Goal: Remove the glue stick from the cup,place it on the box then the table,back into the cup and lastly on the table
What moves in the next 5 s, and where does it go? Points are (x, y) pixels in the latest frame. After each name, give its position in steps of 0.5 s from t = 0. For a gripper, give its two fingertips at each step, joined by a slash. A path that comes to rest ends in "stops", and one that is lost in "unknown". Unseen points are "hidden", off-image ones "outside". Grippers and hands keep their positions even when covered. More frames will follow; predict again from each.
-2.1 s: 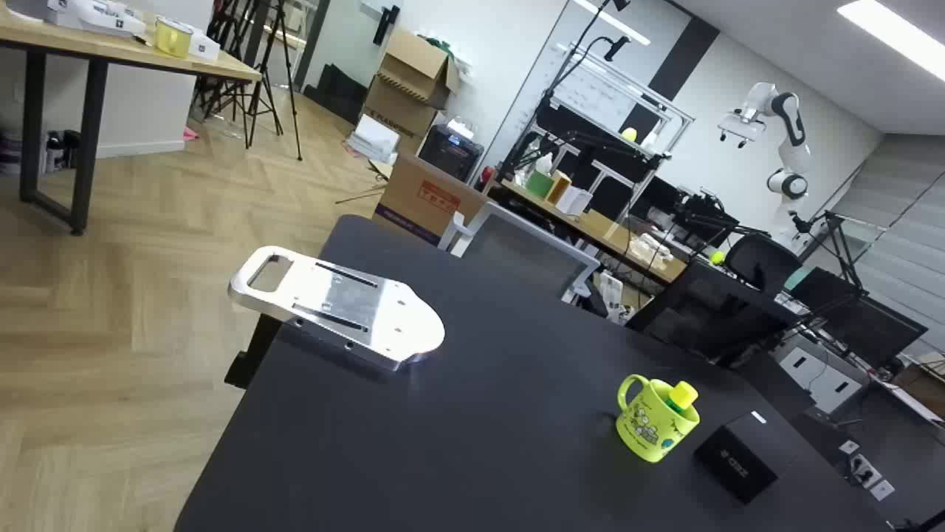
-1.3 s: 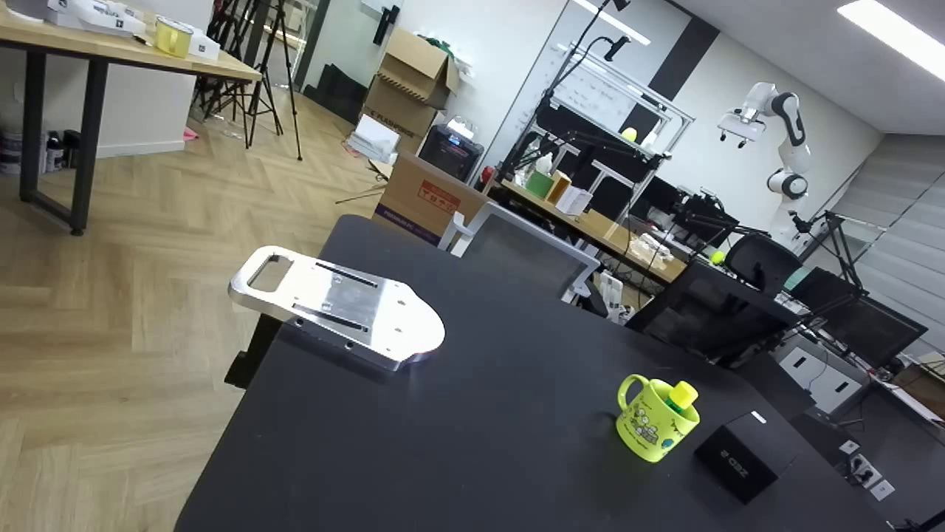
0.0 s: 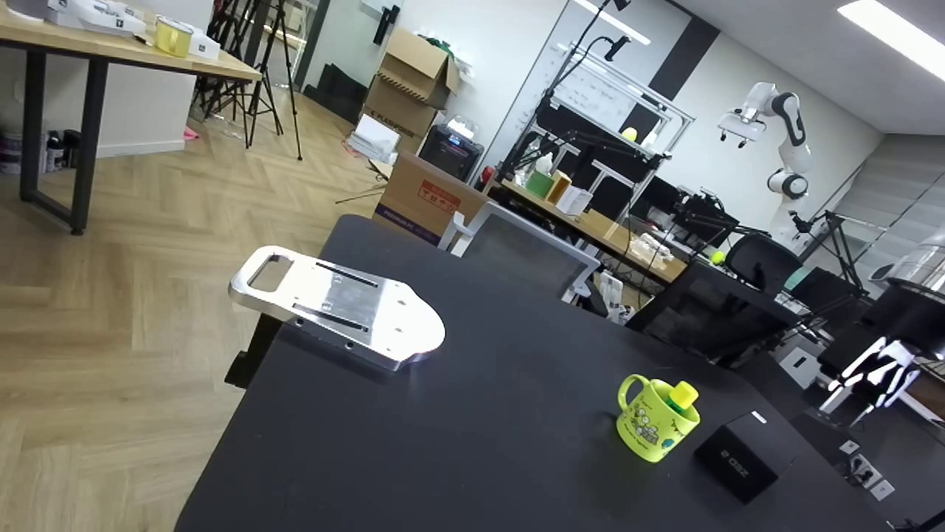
green and yellow glue stick: (666, 415) (666, 415) (666, 415) (666, 415) (666, 415) (666, 415) (674, 406) (703, 377) (742, 370) (772, 387) (796, 412)
gripper: (839, 419)/(811, 404) (838, 421)/(811, 406) (806, 408)/(779, 394) (737, 389)/(713, 377) (708, 393)/(679, 381) (693, 399)/(672, 390) (696, 397)/(684, 392) (728, 360)/(716, 354) (767, 351)/(755, 344) (811, 377)/(800, 369) (831, 403)/(819, 396)

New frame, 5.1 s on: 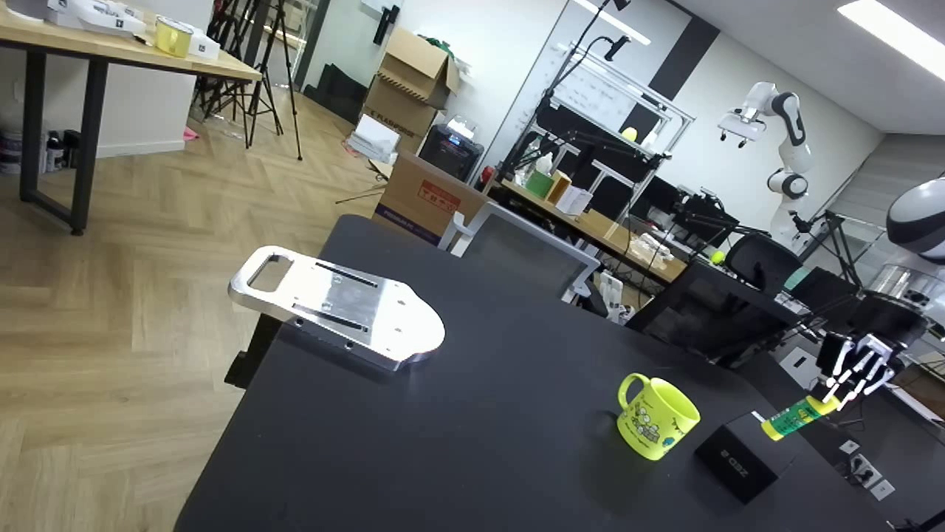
green and yellow glue stick: (799, 415) (786, 426) (784, 426) (783, 424) (783, 424) (783, 424) (783, 424) (783, 426) (812, 423) (873, 491) (871, 525)
gripper: (829, 405)/(818, 399) (816, 418)/(803, 411) (828, 406)/(800, 392) (842, 382)/(811, 367) (839, 386)/(808, 371) (830, 392)/(799, 377) (810, 408)/(785, 397) (807, 416)/(795, 411) (837, 414)/(825, 408) (902, 476)/(889, 468) (903, 518)/(888, 510)

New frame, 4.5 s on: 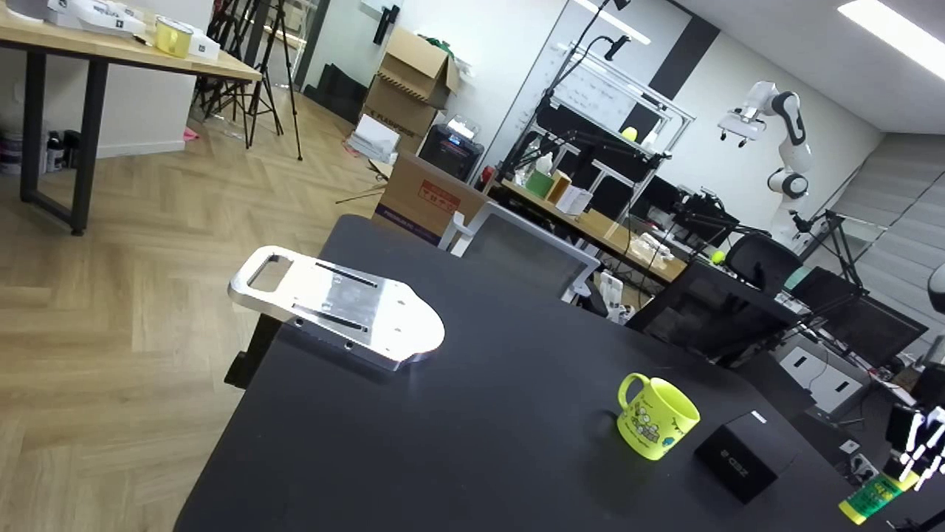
green and yellow glue stick: (877, 495) (870, 527) (862, 527) (855, 525) (855, 525) (855, 525) (855, 525) (857, 523) (864, 513) (853, 446) (782, 369)
gripper: (904, 481)/(892, 474) (901, 518)/(887, 511) (900, 518)/(876, 506) (923, 498)/(884, 479) (918, 483)/(878, 462) (886, 499)/(847, 478) (888, 515)/(848, 493) (874, 519)/(851, 507) (889, 511)/(873, 503) (886, 440)/(873, 434) (789, 353)/(780, 348)

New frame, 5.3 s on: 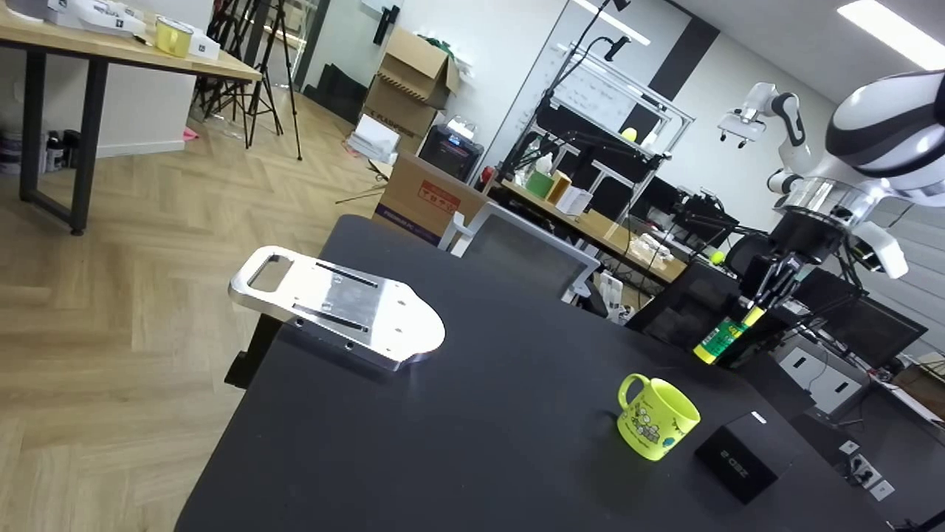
green and yellow glue stick: (728, 332) (718, 348) (708, 363) (694, 384) (679, 406) (672, 417) stops
gripper: (743, 324)/(736, 321) (726, 330)/(718, 328) (724, 354)/(717, 352) (717, 380)/(710, 378) (695, 392)/(687, 391) (707, 389)/(687, 387) (771, 390)/(743, 388) (757, 379)/(739, 389) (724, 394)/(715, 409) (712, 403)/(703, 418) (707, 409)/(701, 418)

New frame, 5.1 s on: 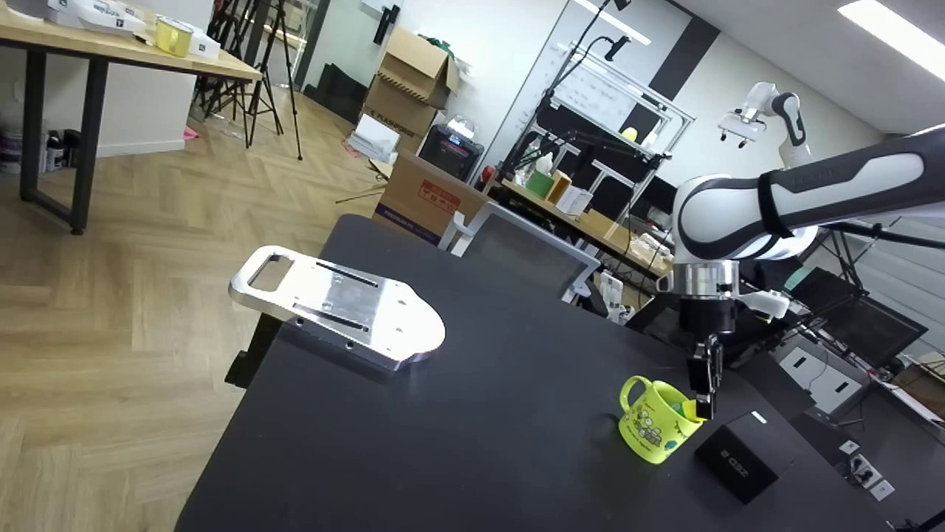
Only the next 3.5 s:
green and yellow glue stick: (672, 418) (689, 389) (706, 359) (702, 328) (655, 293) (623, 269) (598, 290) (572, 330)
gripper: (708, 411)/(704, 417) (718, 402)/(714, 407) (741, 369)/(736, 373) (740, 317)/(736, 318) (665, 277)/(661, 277) (662, 278)/(659, 279) (634, 296)/(630, 297) (602, 345)/(597, 348)

